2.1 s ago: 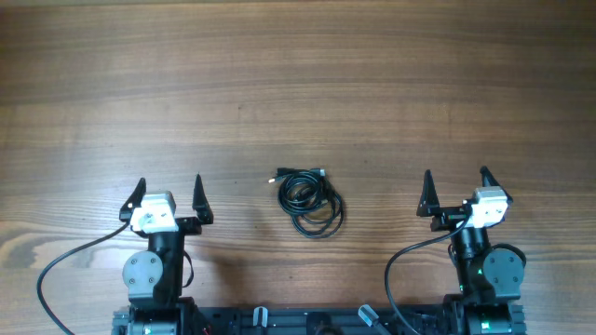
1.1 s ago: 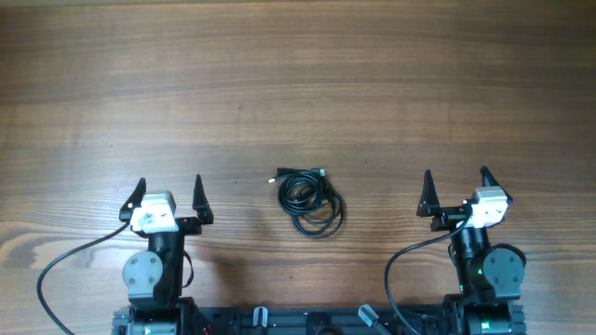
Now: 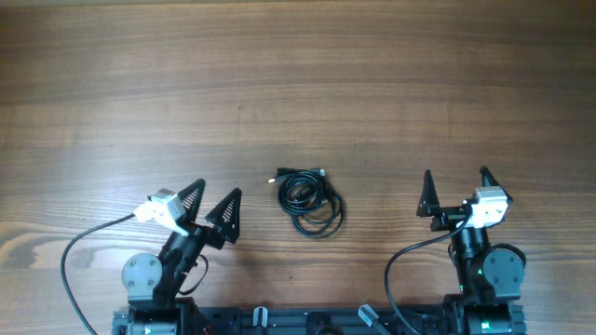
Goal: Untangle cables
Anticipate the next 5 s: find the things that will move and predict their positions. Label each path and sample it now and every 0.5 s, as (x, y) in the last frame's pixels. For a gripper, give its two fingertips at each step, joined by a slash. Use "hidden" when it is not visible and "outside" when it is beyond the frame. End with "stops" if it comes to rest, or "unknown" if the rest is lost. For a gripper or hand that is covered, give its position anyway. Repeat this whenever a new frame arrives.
robot's left gripper: (205, 181)/(237, 190) (204, 171)/(236, 194) (181, 162)/(217, 161) (211, 156)/(242, 143) (199, 169)/(246, 153) (203, 174)/(251, 158) (204, 178)/(252, 159) (205, 190)/(252, 172) (206, 188)/(252, 170) (209, 192)/(254, 172) (217, 191)/(260, 171)
robot's right gripper: (428, 172)/(480, 168) (428, 172)/(480, 168) (428, 172)/(480, 168) (428, 172)/(480, 168) (428, 172)/(480, 168) (428, 172)/(480, 168) (428, 172)/(480, 168) (428, 172)/(480, 168) (402, 186)/(418, 177) (403, 189)/(436, 181) (373, 168)/(398, 176)

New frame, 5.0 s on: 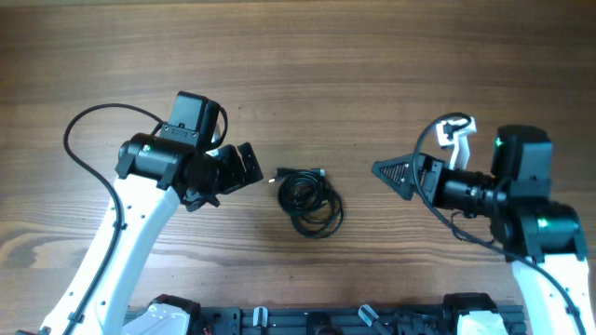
thin black cable: (300, 189) (301, 189) (301, 189) (302, 189) (305, 189) (308, 186) (318, 173) (340, 155) (342, 143) (339, 132) (338, 125)
robot's left gripper: (215, 192)/(259, 172) (240, 197)/(279, 178) (281, 205)/(305, 191) (284, 207)/(300, 197) (284, 205)/(294, 198) (290, 199)/(290, 199) (300, 183)/(300, 182) (320, 170)/(321, 170) (310, 145)/(310, 145) (309, 140)/(309, 140) (316, 141)/(316, 141)
robot's right gripper: (374, 168)/(398, 176) (369, 168)/(394, 179) (369, 168)/(394, 179) (370, 169)/(396, 180) (370, 168)/(397, 180) (372, 168)/(399, 180) (372, 168)/(399, 180) (371, 168)/(399, 180) (372, 168)/(400, 180) (374, 167)/(403, 179) (355, 159)/(383, 163)

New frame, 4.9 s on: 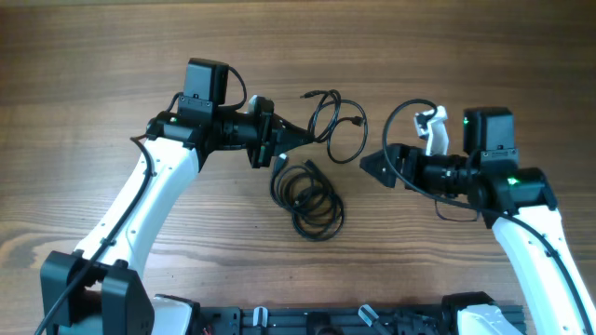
thin black cable: (336, 124) (343, 128) (343, 138) (349, 128) (350, 109) (350, 97) (339, 89) (335, 97) (334, 95) (337, 103) (340, 111)
robot's left gripper: (312, 138)/(313, 138) (322, 146)/(322, 146) (303, 140)/(303, 140) (266, 147)/(270, 137) (271, 161)/(290, 127) (279, 155)/(297, 125) (281, 151)/(300, 121) (289, 144)/(302, 121) (303, 129)/(303, 129) (257, 129)/(257, 129) (207, 141)/(207, 140)
robot's right gripper: (361, 162)/(390, 168) (364, 157)/(367, 158) (380, 154)/(380, 154) (394, 138)/(395, 138) (381, 91)/(382, 91) (380, 84)/(380, 84) (370, 65)/(370, 65) (368, 68)/(367, 68) (367, 68)/(366, 69) (390, 90)/(390, 91) (437, 105)/(437, 105)

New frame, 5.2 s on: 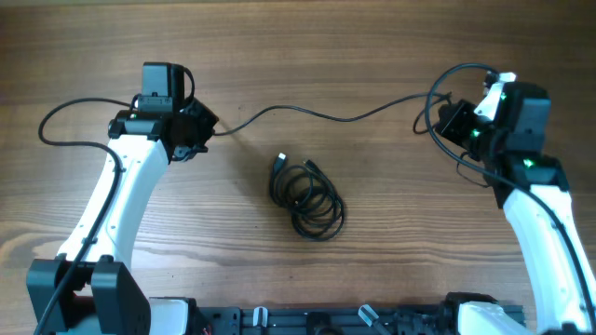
thin black cable: (341, 114) (345, 112) (387, 84) (419, 54) hidden (410, 27) (493, 63) (498, 79) (504, 66) (512, 43) (528, 33)
robot's left gripper: (206, 129)/(206, 129) (189, 119)/(189, 119) (191, 121)/(215, 86) (193, 132)/(217, 96) (198, 131)/(224, 96) stops
robot's right gripper: (444, 111)/(445, 111) (443, 111)/(443, 111) (441, 67)/(441, 68) outside outside outside (555, 46)/(587, 79) (526, 93)/(557, 127) (526, 101)/(551, 124) (541, 97)/(542, 97) (565, 22)/(594, 54)

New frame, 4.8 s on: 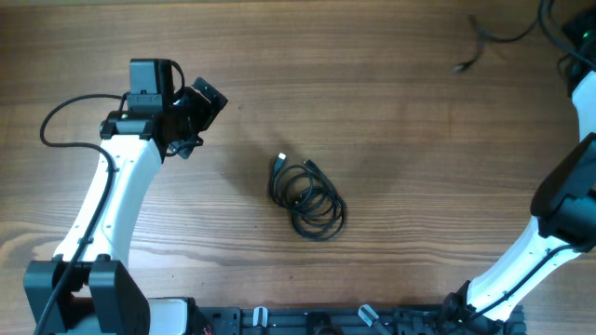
thin black cable: (518, 30) (538, 35) (536, 30) (537, 31) (541, 37) (545, 40) (540, 33) stops
robot's left gripper: (198, 134)/(223, 98) (198, 135)/(224, 100) (198, 135)/(224, 100) (198, 134)/(224, 99) (198, 134)/(223, 98) (198, 134)/(223, 98) (198, 134)/(223, 98) (196, 136)/(222, 100) (188, 172)/(219, 139) (187, 190)/(219, 156) (217, 190)/(249, 164)
robot's right gripper: outside (533, 51)/(566, 77) (507, 31)/(535, 51) (501, 1)/(518, 6) outside (581, 66)/outside (577, 41)/(578, 42) (561, 41)/(588, 71) (543, 48)/(571, 92) (390, 106)/(436, 124) (321, 164)/(356, 165)

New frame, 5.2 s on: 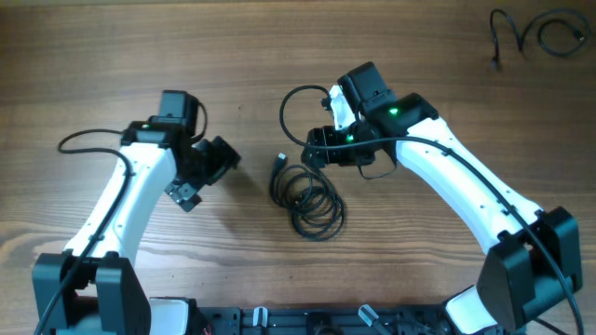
thick black cable: (302, 187) (302, 187) (298, 187) (280, 158) (289, 148) (290, 149) (288, 142) (287, 138) (270, 150) (249, 161) (254, 141)
robot's left gripper: (203, 198)/(236, 166) (182, 200)/(213, 166) (182, 200)/(213, 166) (182, 200)/(212, 166) (200, 204)/(228, 169) (237, 190)/(263, 160) (255, 192)/(269, 152) (265, 169)/(268, 151) (234, 157)/(234, 157) (201, 169)/(201, 169) (226, 135)/(226, 135)
robot's right gripper: (304, 158)/(334, 157) (302, 178)/(321, 179) (301, 182)/(301, 182) (288, 144)/(288, 144) (297, 133)/(297, 133) (304, 130)/(304, 130) (293, 118)/(293, 118) (283, 121)/(283, 121) (308, 132)/(308, 132) (317, 98)/(330, 108) (294, 119)/(327, 130)

